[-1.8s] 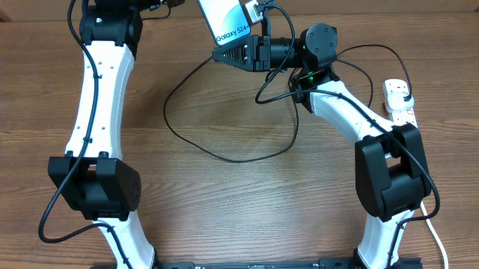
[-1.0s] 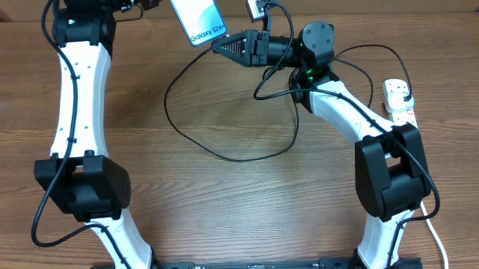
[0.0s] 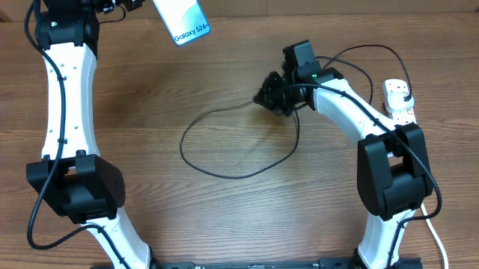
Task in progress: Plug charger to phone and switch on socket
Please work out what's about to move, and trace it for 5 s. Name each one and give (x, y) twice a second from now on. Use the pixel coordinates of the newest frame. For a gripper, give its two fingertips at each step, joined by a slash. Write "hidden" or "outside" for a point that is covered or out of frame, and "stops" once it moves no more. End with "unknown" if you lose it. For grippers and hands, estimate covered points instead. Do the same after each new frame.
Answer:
Galaxy S24+ phone: (175, 4) (175, 4) (175, 4) (175, 4) (175, 4) (175, 4) (175, 4) (175, 4) (176, 6) (183, 15) (196, 25)
black charging cable: (298, 111) (308, 118) (311, 123) (311, 123) (311, 123) (311, 123) (309, 125) stops
robot's right gripper: (257, 100)/(257, 100) (294, 131)/(295, 131) (301, 148)/(301, 148) (292, 133)/(300, 139) (296, 132)/(301, 135) (294, 133)/(299, 137) (293, 135)/(294, 135) (254, 120)/(254, 120) (226, 119)/(226, 119) (224, 108)/(224, 108) (224, 104)/(224, 104)

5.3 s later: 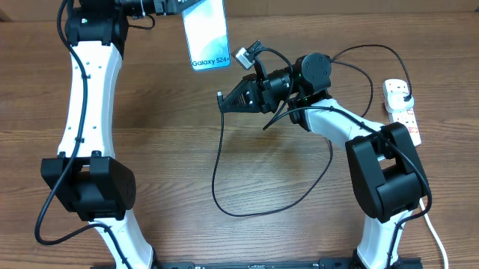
Galaxy S24+ phone: (206, 29) (208, 37) (213, 40) (217, 42) (219, 42) (219, 41) (218, 40) (216, 41) (198, 38) (190, 41) (213, 62)
robot's left gripper: outside outside (223, 8)/(223, 8) (226, 10)/(226, 10) (227, 10)/(228, 10) (227, 11)/(227, 10) (226, 9)/(227, 9) (227, 11)/(227, 11) (195, 3)/(195, 3) (193, 8)/(193, 8) (224, 32)/(224, 32)
robot's right gripper: (221, 107)/(221, 107) (221, 106)/(221, 106) (222, 105)/(222, 105) (223, 102)/(223, 102) (223, 99)/(223, 99) (222, 98)/(222, 98) (223, 94)/(223, 94) (227, 81)/(222, 75) (235, 71)/(234, 76) (248, 88)/(258, 102) (269, 93)/(283, 105)

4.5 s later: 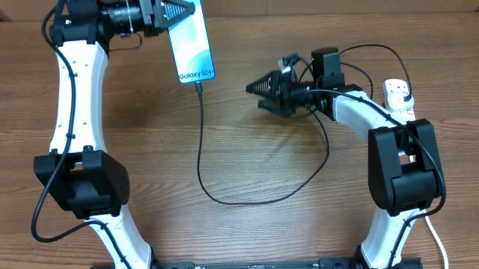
Galaxy S24+ phone: (190, 41) (215, 64) (239, 86) (247, 102) (254, 102) (257, 105) (256, 106) (257, 107) (257, 109) stops
black charging cable: (302, 122) (306, 126) (309, 131) (313, 134) stops
robot's left gripper: (194, 9)/(194, 9) (225, 34)/(226, 34) (247, 62)/(247, 62) (255, 81)/(255, 80) (260, 81)/(261, 81) (261, 84)/(261, 83) (259, 85)/(259, 85) (256, 90)/(261, 87) (254, 91)/(266, 85) (252, 91)/(272, 81) (246, 95)/(271, 83)
robot's right gripper: (249, 91)/(259, 104) (272, 93)/(285, 105) (286, 92)/(298, 105) (286, 94)/(298, 106) (286, 94)/(298, 106) (286, 97)/(299, 110) stops

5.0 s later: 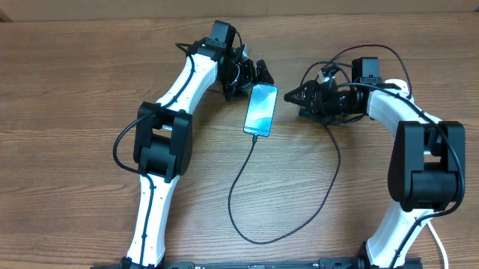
robot's left gripper: (247, 95)/(272, 82) (218, 100)/(248, 91) (174, 51)/(219, 48) (171, 55)/(217, 52) stops
robot's right gripper: (286, 98)/(299, 111) (287, 99)/(301, 112) (287, 99)/(301, 112) (292, 109)/(311, 124) (319, 63)/(348, 77) (408, 45)/(442, 69) (444, 50)/(465, 80) (415, 68)/(437, 93) (408, 82)/(430, 106) (400, 86)/(423, 108) (390, 90)/(413, 111)

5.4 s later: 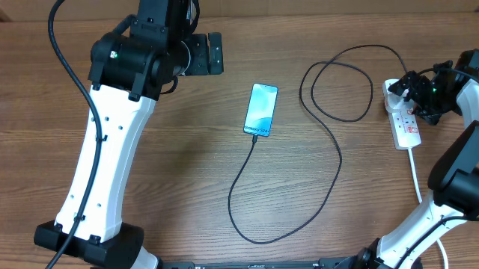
robot's right gripper: (391, 89)/(413, 110) (389, 90)/(411, 109) (388, 89)/(410, 109) (383, 90)/(406, 108) (383, 90)/(406, 109) (384, 90)/(406, 110) (368, 96)/(387, 120) (372, 95)/(389, 120) (400, 92)/(418, 120) (404, 95)/(426, 124) (404, 95)/(426, 124)

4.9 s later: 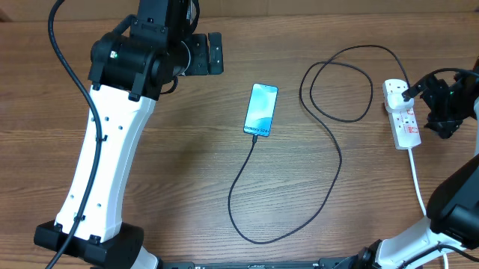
robot's left gripper: (171, 55)/(217, 53) (171, 55)/(217, 53) (171, 55)/(217, 53) (171, 55)/(217, 53) (149, 60)/(197, 58) (138, 91)/(185, 88) (128, 108)/(174, 103) (118, 119)/(161, 114) (108, 149)/(148, 141) (118, 158)/(157, 149) (105, 169)/(143, 153)

